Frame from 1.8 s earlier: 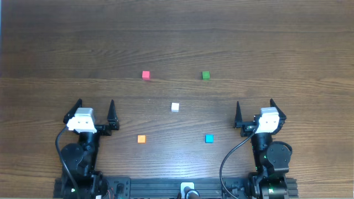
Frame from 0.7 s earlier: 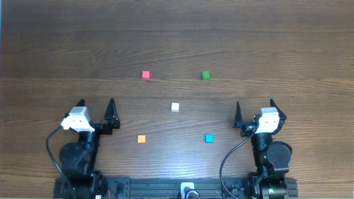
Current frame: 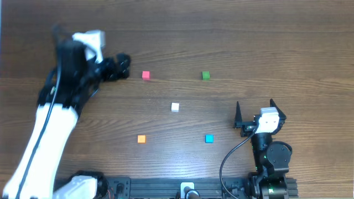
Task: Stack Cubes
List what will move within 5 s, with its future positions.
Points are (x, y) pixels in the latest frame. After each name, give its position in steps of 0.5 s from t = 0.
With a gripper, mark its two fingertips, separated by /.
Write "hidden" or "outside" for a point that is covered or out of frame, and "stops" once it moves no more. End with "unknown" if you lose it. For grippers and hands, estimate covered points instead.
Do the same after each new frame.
robot's left gripper: (105, 58)/(132, 57) (138, 65)/(161, 66) (134, 75)/(156, 76) (138, 75)/(154, 76) (143, 77)/(153, 78) (145, 79)/(150, 79) (157, 80)/(163, 81) (174, 96)/(180, 96) (174, 102)/(180, 102) (173, 105)/(179, 106) (173, 105)/(179, 106)

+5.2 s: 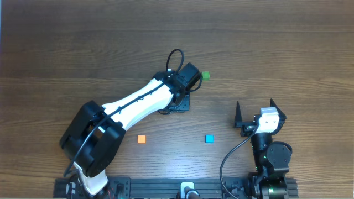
robot's left gripper: (173, 106)/(179, 106) (168, 107)/(184, 107) (164, 100)/(190, 100) (138, 119)/(167, 117) (133, 139)/(157, 137) (135, 142)/(154, 140) (140, 142)/(149, 141) (142, 141)/(147, 141) (147, 129)/(153, 128) (173, 94)/(179, 94) (172, 99)/(178, 98)

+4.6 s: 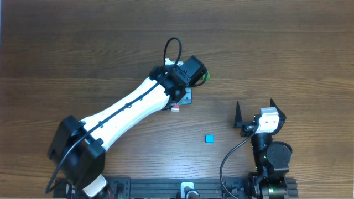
robot's left gripper: (173, 96)/(179, 96) (172, 100)/(178, 100) (175, 102)/(181, 102) (175, 103)/(181, 103) (174, 102)/(180, 102) (174, 102)/(180, 103) (174, 103)/(180, 103) (165, 102)/(191, 102) (143, 54)/(173, 46) (70, 58)/(96, 46) (67, 85)/(101, 87)

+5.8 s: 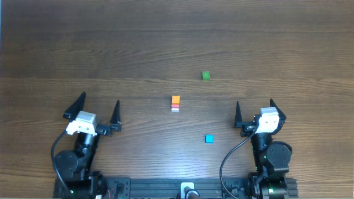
robot's left gripper: (86, 93)/(117, 101) (93, 98)/(122, 105) stops
robot's right gripper: (239, 103)/(270, 100) (239, 103)/(270, 100) (239, 103)/(270, 100) (248, 94)/(283, 93) (260, 84)/(301, 82) (230, 41)/(265, 35) (196, 62)/(221, 58) (196, 73)/(219, 71) (200, 77)/(214, 76) (202, 77)/(210, 76) (205, 76)/(207, 76)

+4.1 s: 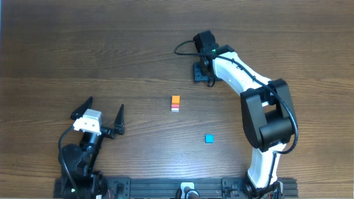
robot's right gripper: (200, 77)/(213, 76) (203, 77)/(210, 76) (206, 76)/(207, 75) (208, 74)/(209, 73) (185, 92)/(187, 91) (179, 100)/(181, 100) (174, 96)/(177, 97) (174, 97)/(177, 97) (174, 97)/(176, 97) (174, 97)/(177, 97) (171, 97)/(180, 97)

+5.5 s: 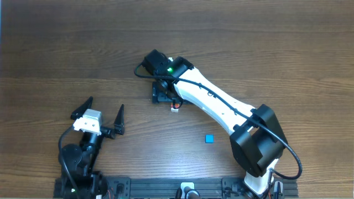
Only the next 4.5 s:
robot's right gripper: (163, 98)/(189, 98) (177, 108)/(206, 105) (192, 129)/(219, 127) (197, 137)/(222, 136) (201, 140)/(220, 139) (202, 140)/(217, 139) (207, 139)/(214, 139) (208, 137)/(212, 137) (200, 116)/(204, 116) (182, 97)/(186, 97)

